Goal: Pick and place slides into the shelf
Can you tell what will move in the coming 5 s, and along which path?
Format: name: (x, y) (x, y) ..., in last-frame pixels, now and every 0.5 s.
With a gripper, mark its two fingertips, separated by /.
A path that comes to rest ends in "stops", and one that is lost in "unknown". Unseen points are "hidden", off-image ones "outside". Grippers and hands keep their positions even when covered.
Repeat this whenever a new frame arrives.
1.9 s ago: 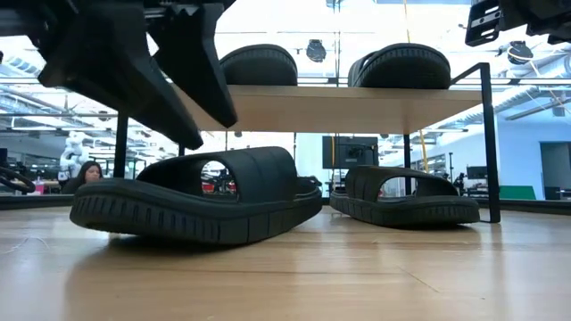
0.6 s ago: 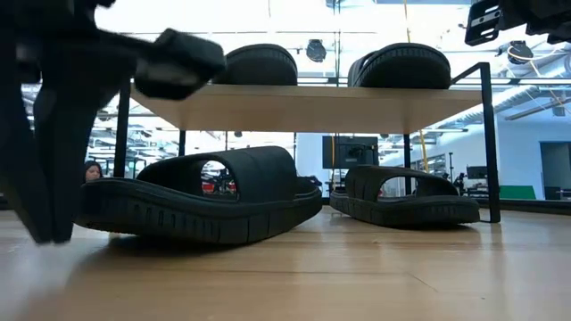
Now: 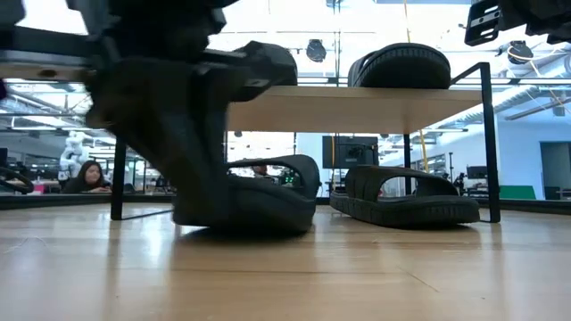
black slide sandal: (247, 197) (264, 197) (269, 197) stops
robot's left gripper: (218, 219)/(218, 219) (293, 195)/(293, 195) (281, 204)/(281, 204) (286, 205)/(286, 205) outside outside outside (135, 4)/(135, 4) (126, 18)/(126, 18) (125, 32)/(125, 32) (127, 53)/(127, 53)
robot's right gripper: outside outside outside outside outside outside outside outside (465, 18)/(465, 18) (469, 27)/(469, 27) (470, 28)/(470, 28)

